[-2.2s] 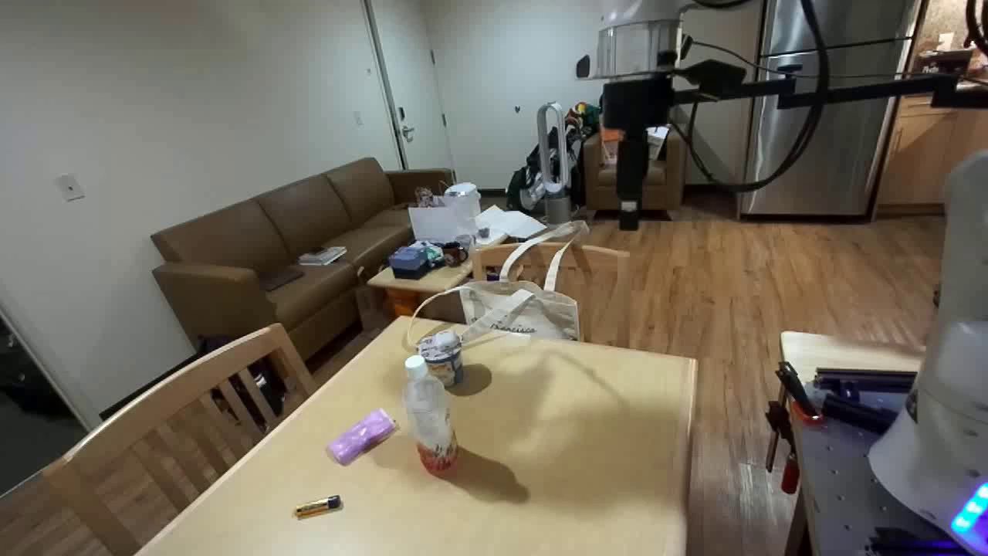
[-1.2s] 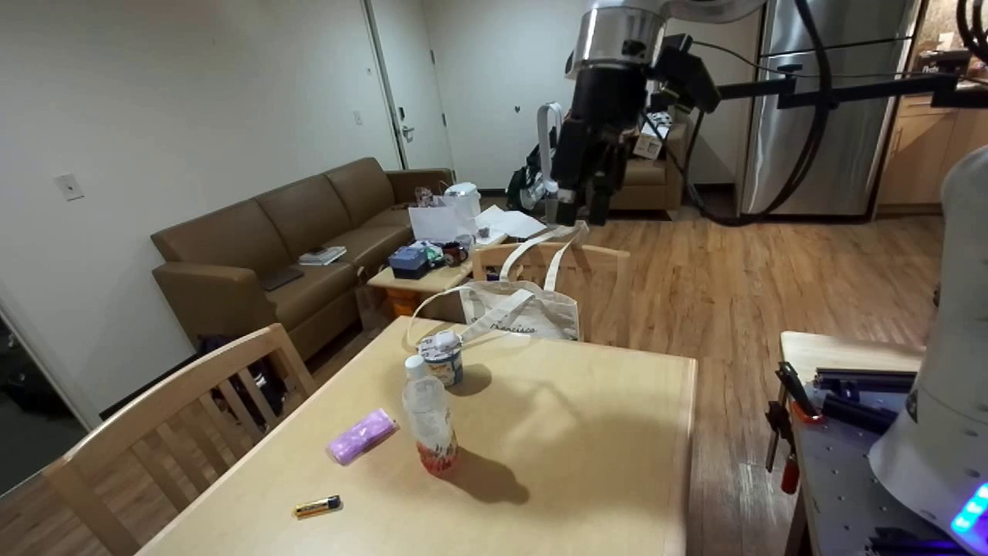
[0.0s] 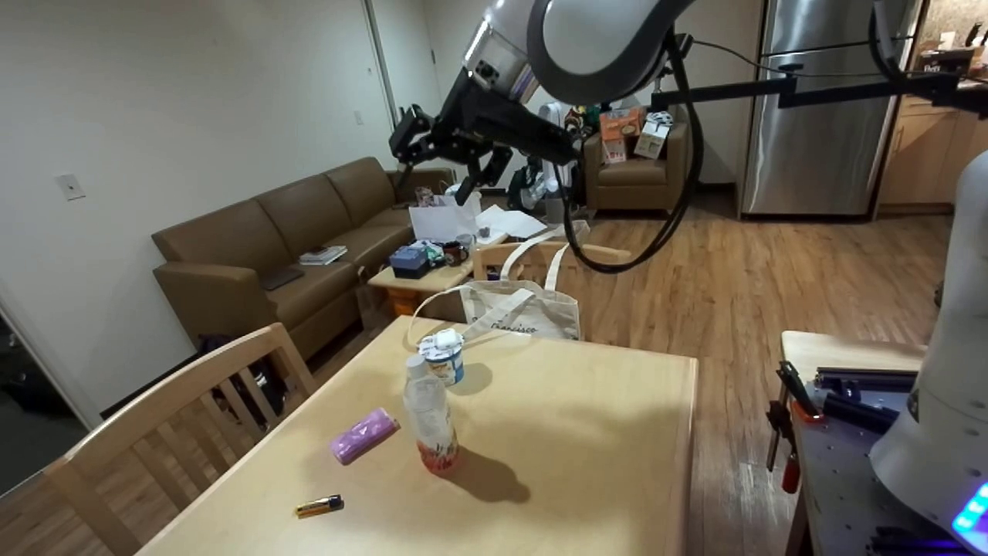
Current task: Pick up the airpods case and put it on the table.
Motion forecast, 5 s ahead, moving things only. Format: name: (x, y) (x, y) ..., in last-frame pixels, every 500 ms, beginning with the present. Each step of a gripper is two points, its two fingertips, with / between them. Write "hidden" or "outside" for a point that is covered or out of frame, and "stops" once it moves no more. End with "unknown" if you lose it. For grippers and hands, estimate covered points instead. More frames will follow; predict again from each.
black robot gripper: (397, 190)/(459, 204) (430, 193)/(490, 197) (428, 220)/(485, 213) (434, 247)/(488, 230) (423, 259)/(477, 240) (415, 271)/(467, 247) (412, 298)/(460, 268) (426, 325)/(470, 294) (438, 341)/(482, 310) (429, 340)/(474, 317) (412, 332)/(456, 323)

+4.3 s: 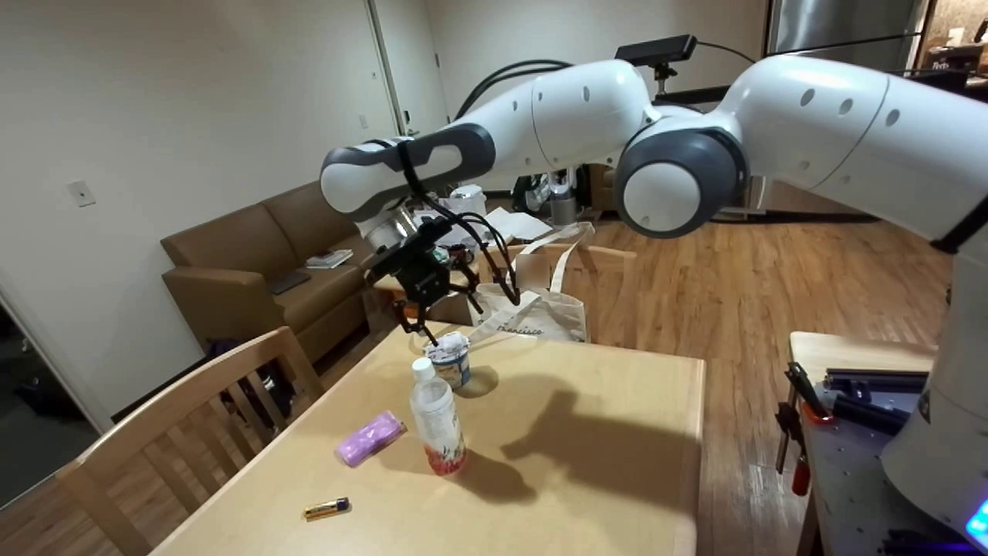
white AirPods case: (452, 340) (452, 340) (452, 340) (452, 340) (452, 340) (453, 340) (456, 340) (464, 339) (471, 338) (460, 330) (437, 314)
black robot gripper: (437, 344)/(482, 314) (420, 336)/(464, 320) (404, 327)/(447, 327) (410, 330)/(449, 332) (423, 318)/(464, 316) (440, 329)/(480, 316) (446, 344)/(484, 326) (457, 350)/(486, 334) (465, 347)/(486, 337) (453, 340)/(475, 329) (429, 323)/(452, 314)

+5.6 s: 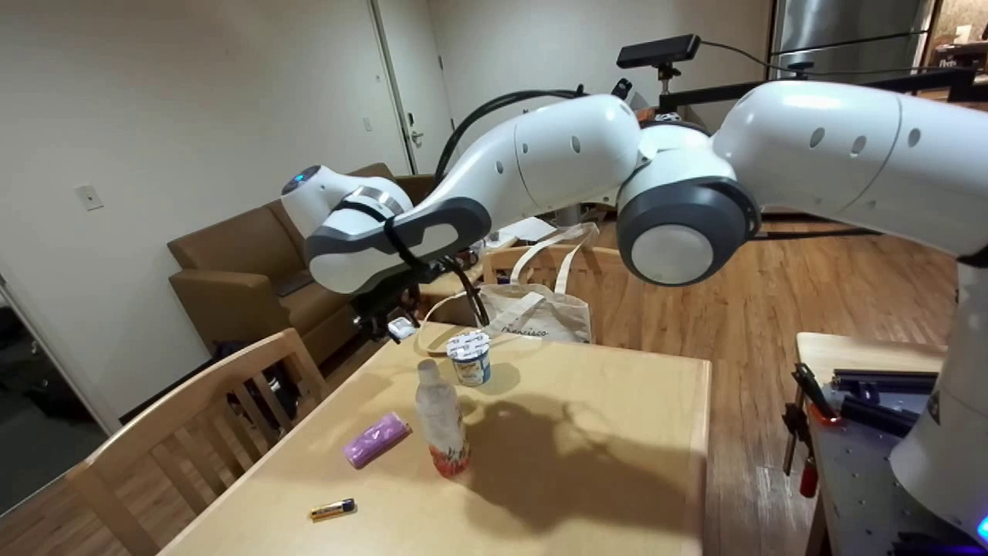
white AirPods case: (401, 327) (413, 353) (436, 359) hidden hidden hidden hidden hidden hidden hidden hidden
black robot gripper: (395, 340)/(417, 326) (409, 366)/(428, 348) (433, 372)/(452, 353) (437, 383)/(452, 367) (435, 399)/(447, 384) (439, 411)/(452, 395) (444, 414)/(459, 395) (441, 414)/(463, 390) (438, 415)/(466, 385) (436, 414)/(468, 379) (433, 405)/(462, 379)

